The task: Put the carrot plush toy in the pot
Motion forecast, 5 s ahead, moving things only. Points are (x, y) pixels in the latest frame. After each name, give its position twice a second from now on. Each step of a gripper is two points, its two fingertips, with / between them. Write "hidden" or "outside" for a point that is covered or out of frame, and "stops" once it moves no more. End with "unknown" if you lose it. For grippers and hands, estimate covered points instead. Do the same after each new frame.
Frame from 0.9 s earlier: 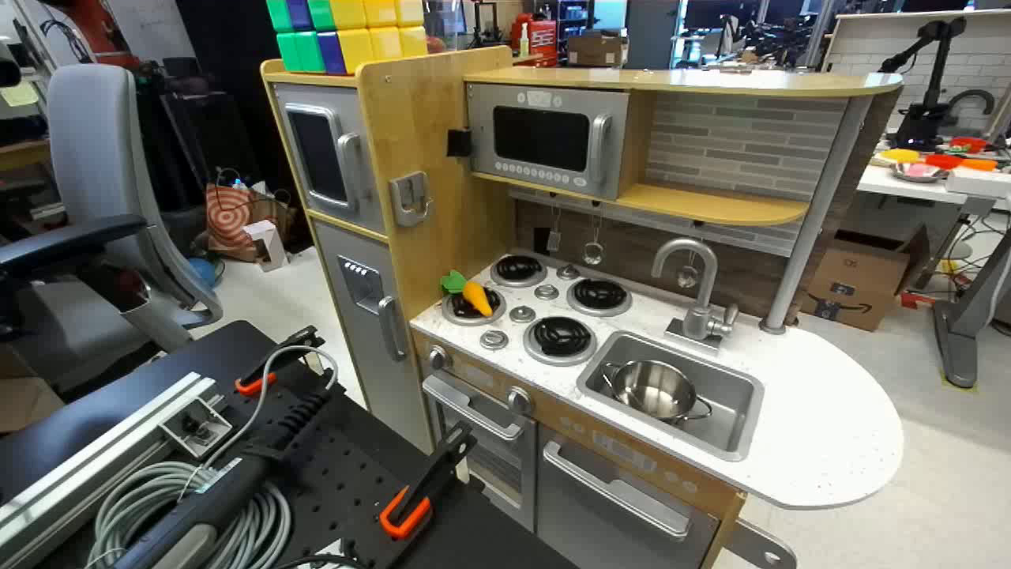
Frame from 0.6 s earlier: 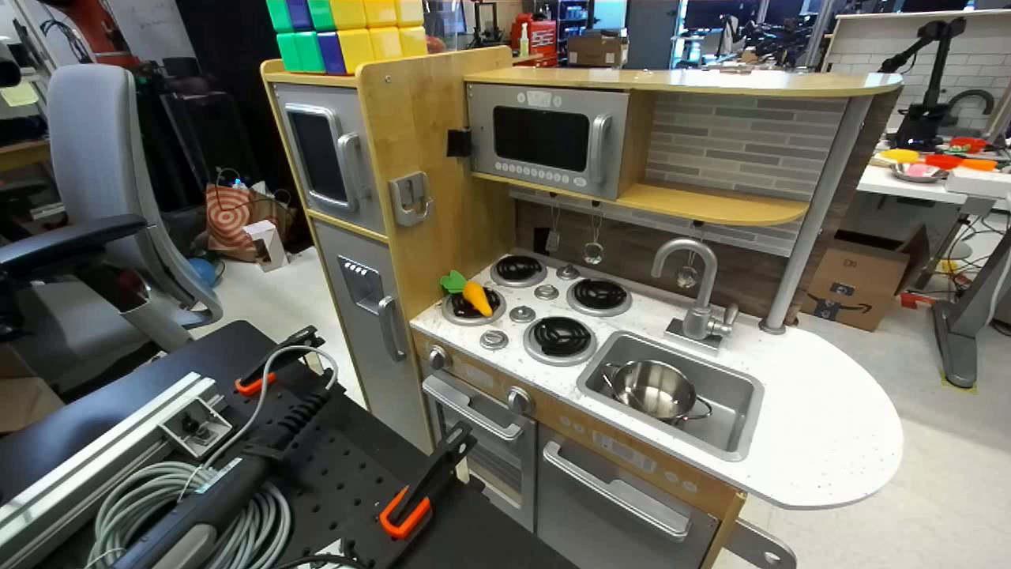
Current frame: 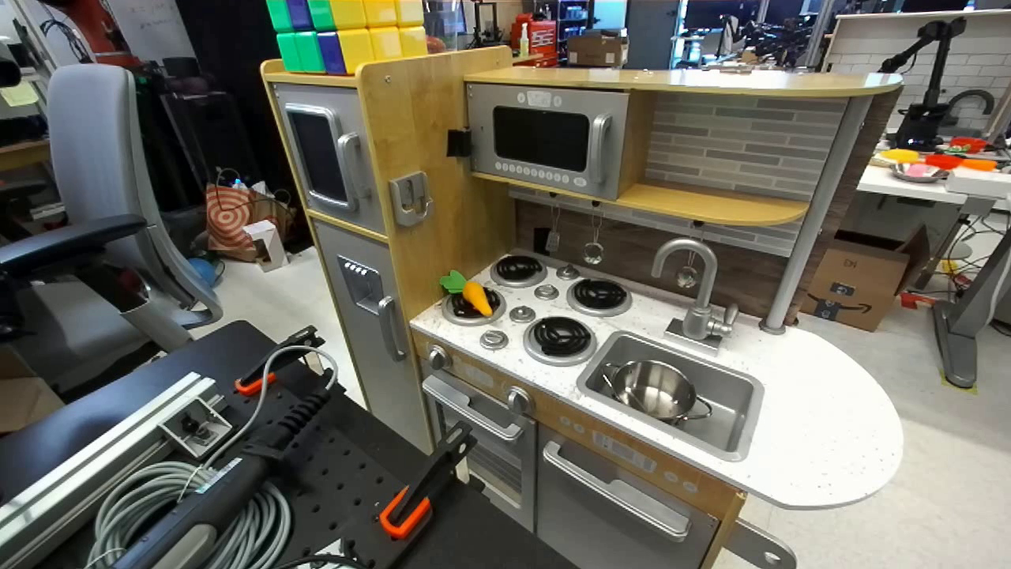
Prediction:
gripper: outside outside outside (458, 83)/(387, 96) (485, 144)/(411, 153) (489, 156)/(415, 167) (491, 232)/(419, 248) (478, 258)/(421, 268) (496, 258)/(442, 267) (492, 248)/(444, 256) (498, 271)/(455, 272)

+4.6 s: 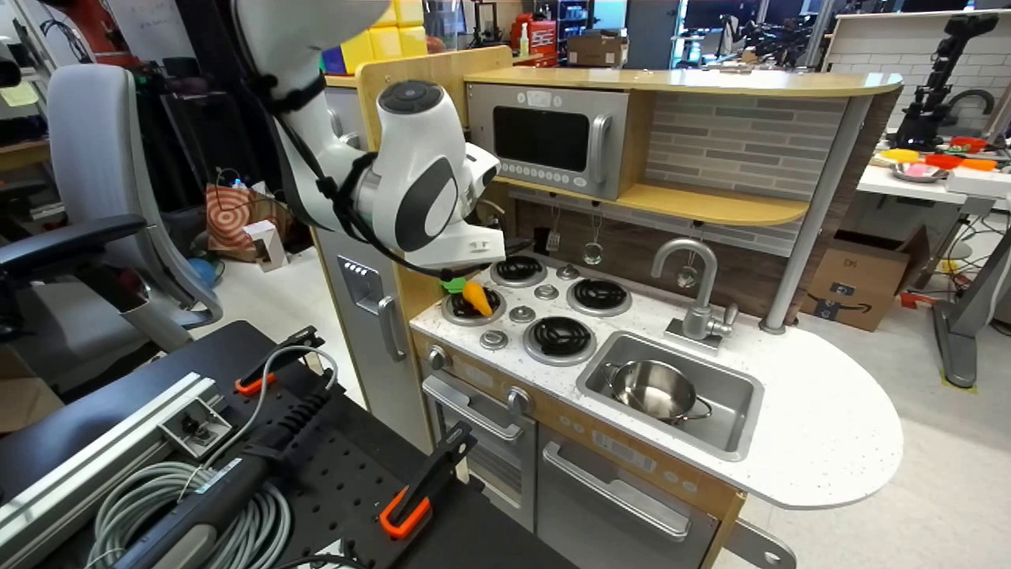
carrot plush toy: (469, 294) (469, 294) (469, 294) (469, 294) hidden (474, 288) hidden (602, 308) (647, 323) (680, 342) (665, 373)
gripper: (490, 255)/(443, 262) (500, 271)/(457, 272) (500, 272)/(457, 273) (503, 287)/(462, 294) (497, 295)/(459, 300) (495, 282)/(481, 283) (535, 262)/(529, 262) (601, 314)/(594, 310) (657, 325)/(651, 320) (697, 348)/(691, 341) (688, 355)/(668, 330)

